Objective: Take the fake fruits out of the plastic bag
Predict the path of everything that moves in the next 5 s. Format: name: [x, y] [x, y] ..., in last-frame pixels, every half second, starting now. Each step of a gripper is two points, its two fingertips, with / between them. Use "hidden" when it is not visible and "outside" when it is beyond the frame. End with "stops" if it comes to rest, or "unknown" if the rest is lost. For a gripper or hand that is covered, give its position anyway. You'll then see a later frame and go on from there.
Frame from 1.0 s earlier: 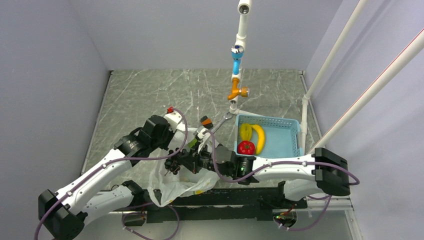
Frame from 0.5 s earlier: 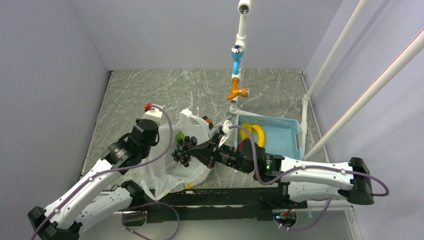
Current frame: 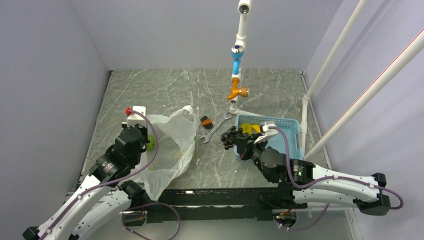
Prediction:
white plastic bag: [166, 151] [171, 150] [175, 152] [175, 152] [174, 152] [174, 152] [173, 152] stops
bunch of dark grapes: [233, 138] [262, 133] hidden [274, 151] stops
bumpy green fruit: [149, 142] hidden [169, 140] [166, 141] [165, 142] [165, 142] [166, 141] [166, 143] [164, 141] hidden hidden
robot's left gripper: [142, 123]/[142, 123] [164, 129]/[164, 129] [172, 134]/[172, 134] [173, 135]/[173, 135] [173, 135]/[173, 135] [171, 134]/[171, 134] [167, 131]/[167, 131] [167, 131]/[167, 131] [163, 129]/[163, 129] stops
robot's right gripper: [235, 137]/[236, 137] [266, 132]/[266, 132] [267, 136]/[278, 142] [249, 130]/[264, 132] [219, 153]/[227, 142] [177, 170]/[185, 157] [163, 158]/[178, 144] [158, 149]/[174, 136] [155, 147]/[169, 135] [158, 146]/[170, 137] [154, 146]/[167, 136]

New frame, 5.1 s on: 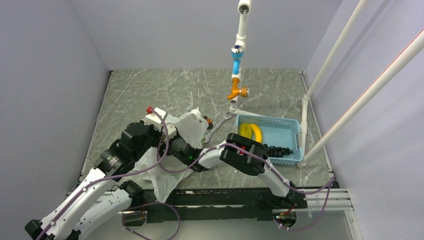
white plastic bag: [170, 152] [169, 151] [166, 150] [153, 143] [118, 131] [114, 133] [113, 133] stops
bumpy green fruit: hidden hidden [176, 143] [191, 134] [231, 125] [258, 130] hidden hidden [268, 135] stops
robot's left gripper: [162, 128]/[162, 128] [163, 129]/[163, 129] [153, 128]/[153, 128] [119, 123]/[119, 123] [113, 113]/[113, 113] [119, 118]/[127, 116] [118, 118]/[136, 115] [118, 118]/[140, 115] [126, 117]/[148, 117] [131, 115]/[153, 119] [118, 127]/[138, 134]
robot's right gripper: [155, 145]/[166, 136] [161, 145]/[170, 138] [171, 150]/[180, 142] [186, 139]/[196, 132] [226, 129]/[238, 127] [256, 129]/[268, 133] [272, 128]/[282, 135] [261, 131]/[275, 139] [261, 128]/[278, 137] [262, 121]/[281, 125] [281, 127]/[300, 129]

